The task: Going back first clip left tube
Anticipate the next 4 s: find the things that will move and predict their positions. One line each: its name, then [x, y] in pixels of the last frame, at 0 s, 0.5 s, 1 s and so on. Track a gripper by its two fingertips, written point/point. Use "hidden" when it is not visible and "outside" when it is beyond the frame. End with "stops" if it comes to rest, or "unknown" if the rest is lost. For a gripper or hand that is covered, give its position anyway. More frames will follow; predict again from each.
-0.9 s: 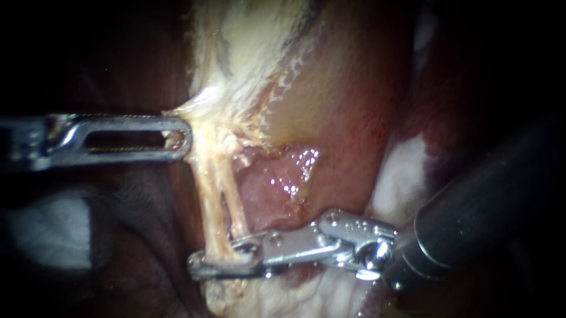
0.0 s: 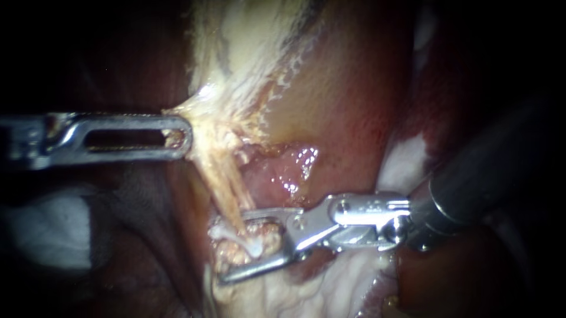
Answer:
white plastic clip: [237, 240] [241, 254] [225, 254] [222, 242] [219, 230] [224, 234] [226, 241] [225, 245] [234, 247]
thick cream tissue tube: [223, 200] [227, 207] [213, 208] [212, 201] [211, 194] [213, 195] [215, 200] [215, 202] [226, 204]
left gripper: [192, 138]/[184, 131] [193, 139]/[185, 132] [193, 138]/[185, 131] [192, 138]/[184, 131] [192, 139]/[184, 132] [192, 139]/[184, 132] [192, 138]/[184, 131] [192, 138]/[184, 131] [204, 141]/[195, 133]
right gripper: [214, 220]/[218, 281] [213, 234]/[218, 302] [196, 244]/[203, 306] [194, 230]/[200, 290] [191, 216]/[198, 274] [197, 213]/[201, 267] [231, 215]/[238, 270] [300, 188]/[310, 252] [345, 165]/[354, 234]

